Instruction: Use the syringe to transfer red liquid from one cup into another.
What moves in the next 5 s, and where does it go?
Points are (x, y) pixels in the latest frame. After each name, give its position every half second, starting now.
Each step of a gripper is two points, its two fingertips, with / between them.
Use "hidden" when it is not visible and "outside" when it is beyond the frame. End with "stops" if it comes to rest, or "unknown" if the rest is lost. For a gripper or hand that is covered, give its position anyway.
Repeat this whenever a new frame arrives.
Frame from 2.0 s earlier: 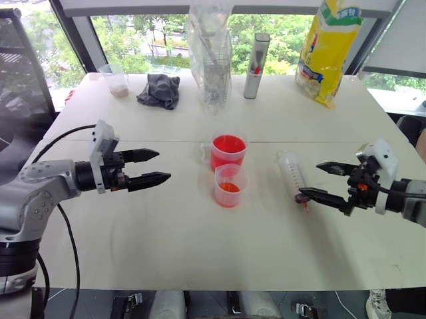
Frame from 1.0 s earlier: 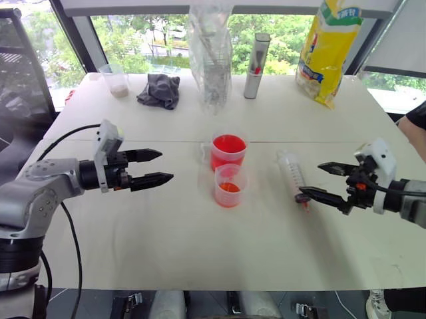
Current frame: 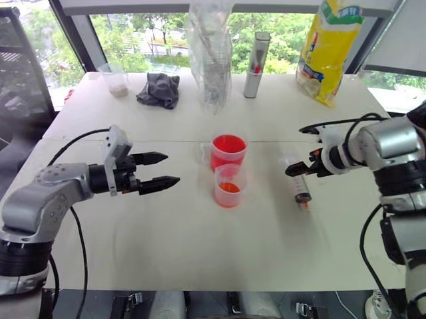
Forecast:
clear plastic syringe: (294, 177) (294, 177) (300, 177) (273, 100) (240, 74) (227, 112) (228, 115) (228, 115) (227, 120) (232, 118) (234, 118)
left gripper: (168, 156)/(180, 179) (168, 158)/(181, 181) (175, 165)/(181, 195) (174, 157)/(180, 186) (173, 144)/(180, 173) (174, 130)/(182, 158) (212, 86)/(224, 114) (228, 84)/(238, 111) (234, 92)/(239, 96) (240, 86)/(246, 91) (242, 85)/(247, 90)
right gripper: (304, 163)/(285, 173) (300, 164)/(283, 179) (294, 163)/(288, 177) (273, 98)/(258, 106) (245, 73)/(224, 84) (232, 109)/(214, 116) (232, 112)/(216, 121) (232, 112)/(216, 122) (231, 116)/(214, 124) (236, 113)/(219, 120) (238, 115)/(222, 122)

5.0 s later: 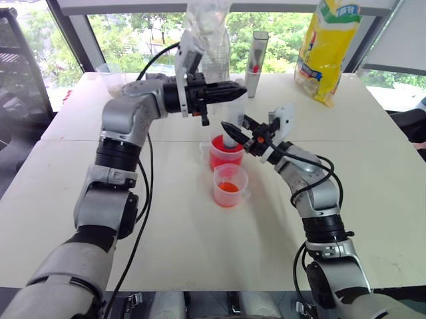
clear plastic syringe: (234, 118) (235, 118) (235, 118) (234, 117) (229, 113) (223, 114) (226, 106) (231, 91) (234, 124) (233, 133) (233, 134)
left gripper: (242, 85)/(247, 90) (244, 82)/(249, 87) (243, 80)/(248, 85) (243, 79)/(248, 84) (236, 69)/(246, 88) (211, 62)/(226, 86) (197, 63)/(211, 86) (197, 64)/(211, 85) (205, 63)/(218, 84) (219, 65)/(229, 88) (216, 69)/(224, 94)
right gripper: (238, 115)/(222, 122) (239, 117)/(222, 124) (238, 118)/(221, 126) (238, 117)/(220, 124) (233, 113)/(216, 121) (226, 113)/(209, 123) (230, 106)/(212, 116) (237, 95)/(216, 107) (239, 126)/(218, 139) (237, 134)/(217, 147) (237, 135)/(217, 147)

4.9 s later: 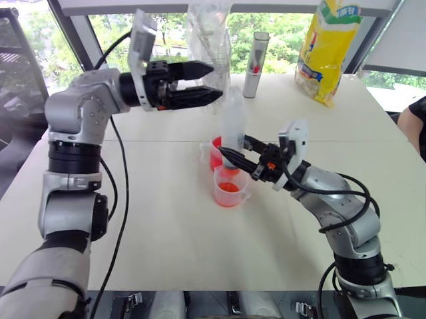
clear plastic syringe: (233, 134) (233, 135) (234, 134) (234, 135) (232, 137) (230, 141) (229, 145) (232, 137) (237, 129) (272, 93) (286, 153)
left gripper: (214, 68)/(223, 93) (223, 73)/(230, 99) (241, 85)/(244, 99) (244, 91)/(247, 98) (241, 95)/(245, 101) (240, 100)/(244, 106) (240, 92)/(244, 114) (217, 93)/(222, 119) (195, 99)/(201, 123) (198, 108)/(206, 132) (193, 119)/(202, 146)
right gripper: (237, 134)/(217, 147) (237, 136)/(218, 148) (239, 135)/(219, 148) (238, 136)/(219, 149) (236, 136)/(217, 149) (235, 138)/(215, 152) (234, 141)/(214, 155) (238, 134)/(217, 148) (243, 126)/(220, 140) (275, 92)/(256, 101) (284, 141)/(272, 151)

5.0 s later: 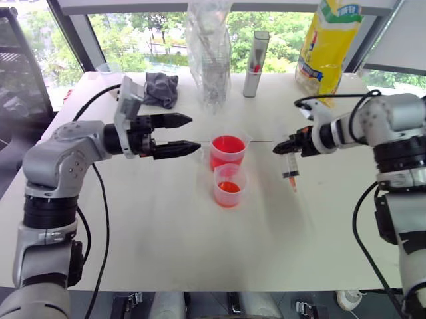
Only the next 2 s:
clear plastic syringe: (286, 153) (289, 163) (290, 170) (283, 173) (283, 173)
left gripper: (193, 119)/(202, 146) (187, 135)/(192, 165) (184, 144)/(186, 175) (184, 144)/(186, 175) (182, 147)/(184, 177)
right gripper: (284, 141)/(272, 151) (286, 148)/(276, 161) (286, 154)/(278, 169) (293, 156)/(273, 172) (303, 157)/(285, 166)

